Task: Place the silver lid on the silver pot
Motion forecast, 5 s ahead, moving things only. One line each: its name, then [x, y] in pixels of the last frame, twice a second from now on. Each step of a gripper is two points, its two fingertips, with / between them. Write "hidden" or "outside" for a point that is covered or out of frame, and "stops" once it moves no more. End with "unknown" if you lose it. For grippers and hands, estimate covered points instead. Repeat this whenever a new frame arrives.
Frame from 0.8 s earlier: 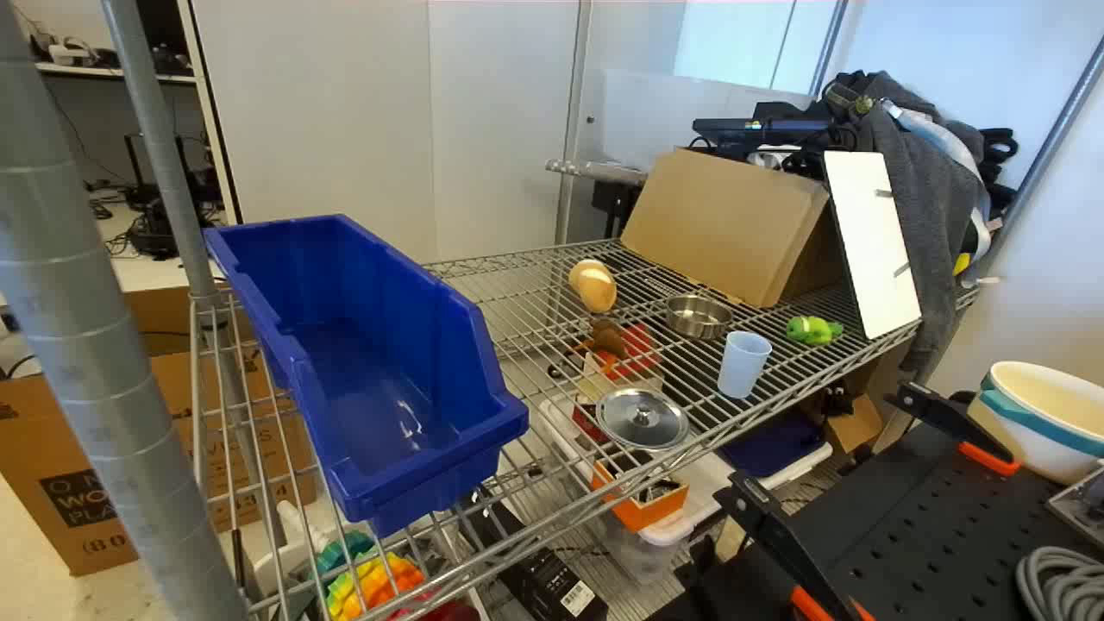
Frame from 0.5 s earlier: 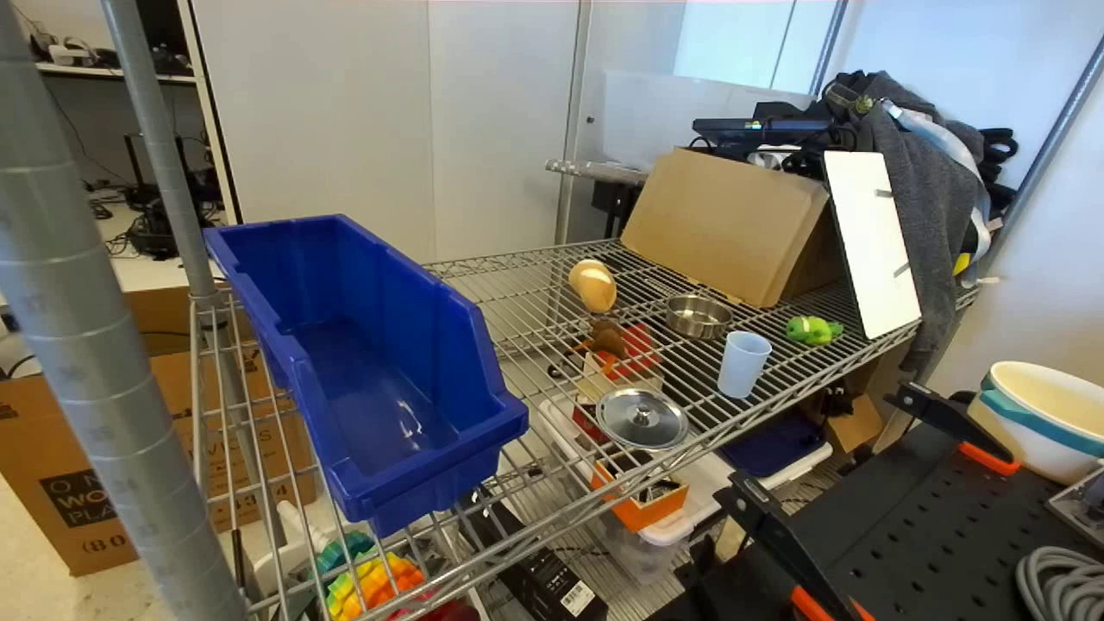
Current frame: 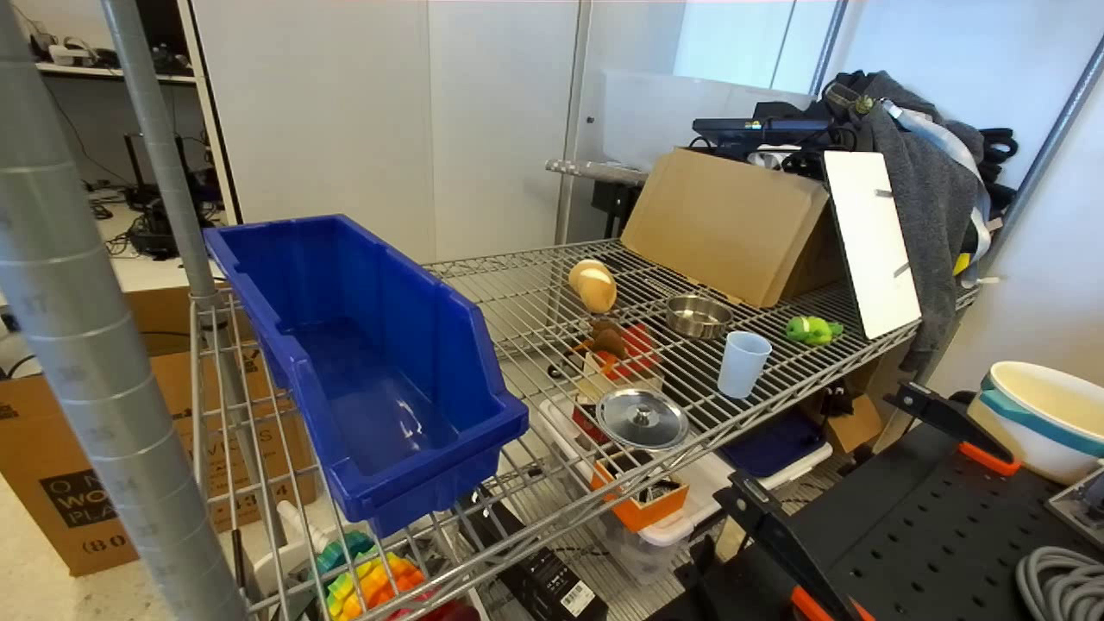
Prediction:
silver lid: [642, 417] [642, 417] [642, 417] [642, 417] [642, 417] [642, 417] [634, 396] [626, 373] [623, 350] [649, 320] [674, 291]
gripper: outside [1014, 14]/outside [806, 236]/[722, 232] [740, 335]/[666, 341] [700, 374]/[626, 387] [681, 389]/[608, 403] [662, 405]/[616, 415] [640, 400]/[625, 403] [627, 325]/[612, 326] [680, 259]/[665, 258] [689, 275]/[676, 273]

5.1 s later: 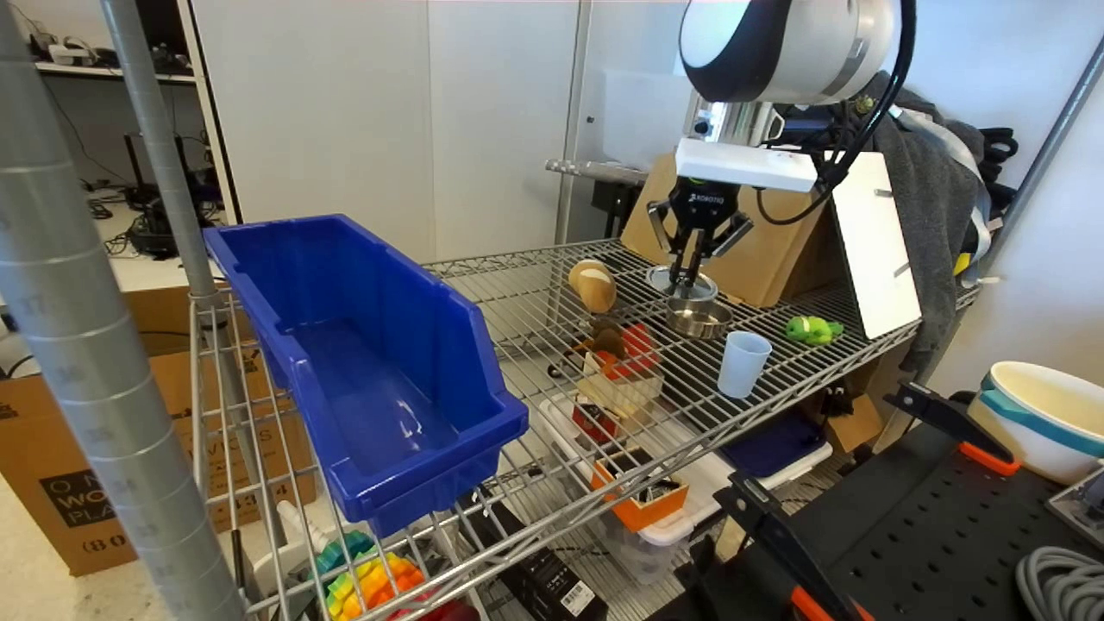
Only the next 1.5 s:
silver lid: [681, 283] [685, 292] [688, 301] [692, 309]
gripper: [688, 279]/[675, 278] [698, 291]/[685, 290] [701, 302]/[688, 301] [710, 304]/[679, 300]

